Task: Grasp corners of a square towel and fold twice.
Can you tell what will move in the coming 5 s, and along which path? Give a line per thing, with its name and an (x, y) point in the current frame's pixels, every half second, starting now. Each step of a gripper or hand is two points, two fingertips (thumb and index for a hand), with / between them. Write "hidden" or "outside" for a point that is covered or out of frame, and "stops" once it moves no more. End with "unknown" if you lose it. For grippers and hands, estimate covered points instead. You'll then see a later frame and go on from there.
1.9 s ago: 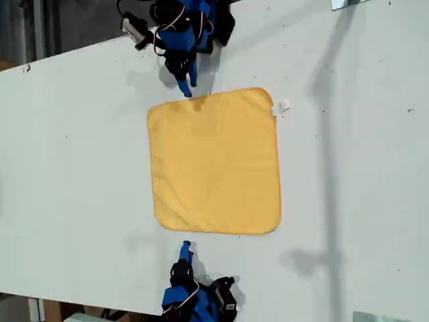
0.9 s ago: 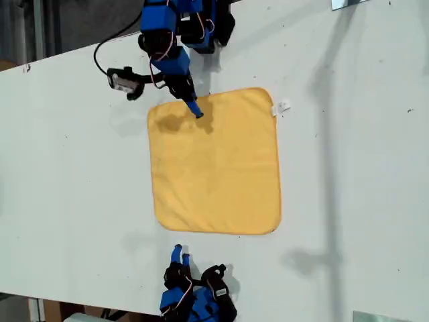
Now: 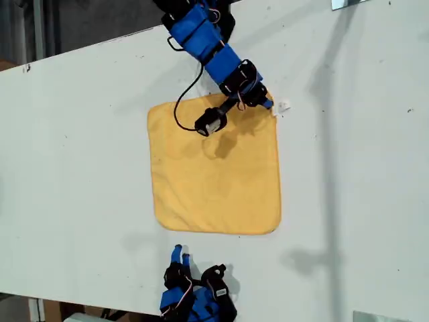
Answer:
yellow square towel: (214, 162) (215, 163) (215, 163) (215, 163) (215, 163) (213, 162) (207, 164) (195, 166) (173, 167) (149, 169) (152, 168)
right gripper: (271, 106)/(256, 98) (272, 107)/(259, 98) (273, 107)/(260, 99) (273, 108)/(260, 99) (272, 107)/(260, 99) (268, 105)/(262, 101) (249, 112)/(247, 110) (209, 124)/(208, 121) (142, 122)/(144, 120) (111, 113)/(114, 111) (127, 117)/(129, 114)
left gripper: (178, 246)/(186, 254) (185, 243)/(191, 251) (205, 233)/(209, 245) (247, 225)/(249, 238) (271, 219)/(273, 231) (271, 217)/(273, 224) (250, 218)/(252, 222) (210, 219)/(212, 223) (149, 229)/(151, 233) (115, 231)/(118, 234) (119, 226)/(122, 229)
hand on the right: outside outside outside outside outside outside outside outside outside (408, 16)/(410, 5) (414, 23)/(415, 11)

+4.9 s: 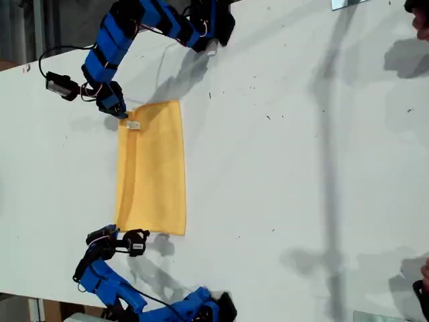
yellow square towel: (151, 168) (161, 167) (165, 167) (168, 167) (169, 167) (168, 166) (167, 147) (163, 152) (163, 174) stops
right gripper: (124, 117)/(126, 115) (145, 111)/(148, 109) (163, 108)/(166, 106) (171, 111)/(171, 98) (168, 117)/(168, 98) (165, 121)/(163, 102) (165, 99)/(162, 91) (146, 123)/(147, 119) (141, 172)/(143, 168) (151, 184)/(150, 171) (153, 187)/(148, 165)
left gripper: (115, 226)/(119, 229) (140, 226)/(144, 229) (162, 225)/(165, 228) (169, 223)/(172, 232) (167, 226)/(173, 241) (168, 244)/(175, 255) (175, 244)/(182, 254) stops

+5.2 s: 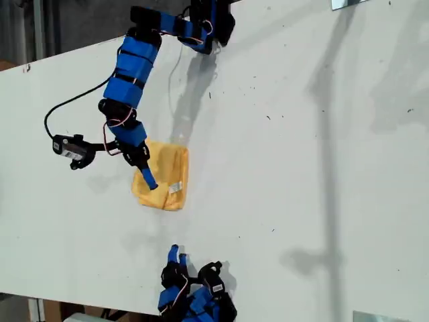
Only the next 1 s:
right gripper: (154, 188)/(147, 163) (188, 130)/(183, 110) (187, 103)/(187, 84)
left gripper: (175, 246)/(183, 254) (178, 246)/(186, 255) (190, 242)/(193, 252)

